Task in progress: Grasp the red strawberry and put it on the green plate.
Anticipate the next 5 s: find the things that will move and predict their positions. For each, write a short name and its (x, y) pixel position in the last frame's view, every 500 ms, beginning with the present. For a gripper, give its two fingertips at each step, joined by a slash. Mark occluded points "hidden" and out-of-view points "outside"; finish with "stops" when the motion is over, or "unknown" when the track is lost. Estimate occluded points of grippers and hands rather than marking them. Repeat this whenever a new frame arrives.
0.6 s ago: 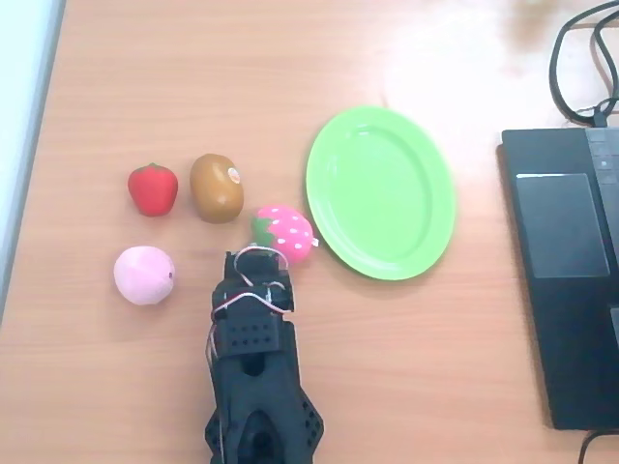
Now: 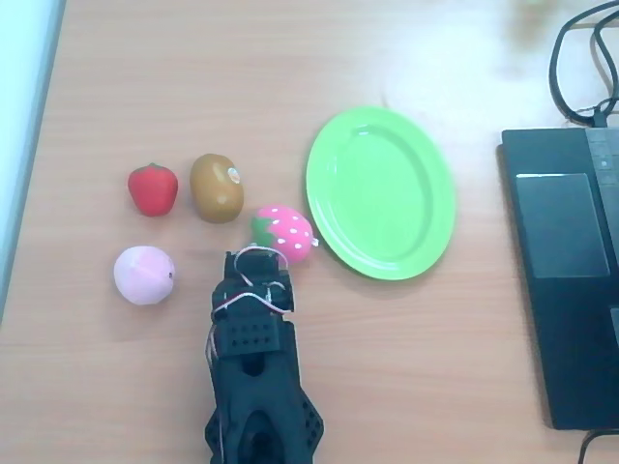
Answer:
gripper: (261, 279)/(261, 279) (259, 279)/(259, 279) (257, 271)/(257, 271) (230, 174)/(230, 177) (195, 184)/(197, 236) (176, 199)/(179, 273) (166, 195)/(165, 276) (164, 203)/(163, 283) (167, 205)/(165, 282) (171, 195)/(167, 247) (171, 189)/(170, 219)

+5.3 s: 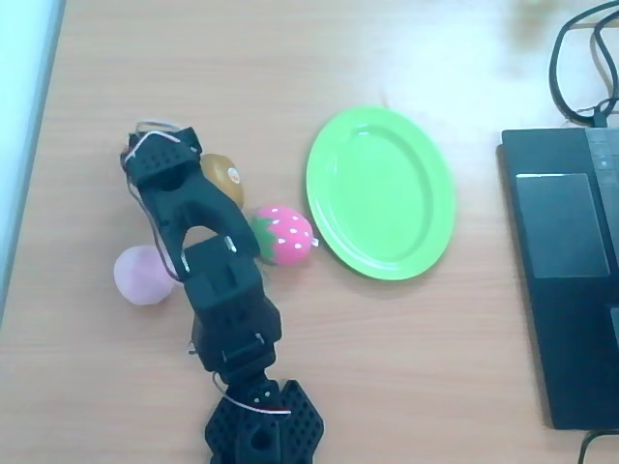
red strawberry: hidden (205, 102) hidden (396, 205) hidden (401, 200) stops
green plate: (381, 193) (381, 193) (382, 192) (385, 188) (388, 184) stops
gripper: (164, 163)/(163, 193) (258, 101)/(251, 132) (371, 160)/(361, 183) (400, 220)/(386, 238) (407, 215)/(381, 248) (396, 208)/(357, 261) (353, 138)/(328, 198) (271, 142)/(271, 142) (266, 216)/(266, 216) (264, 264)/(264, 264) (264, 279)/(264, 279)

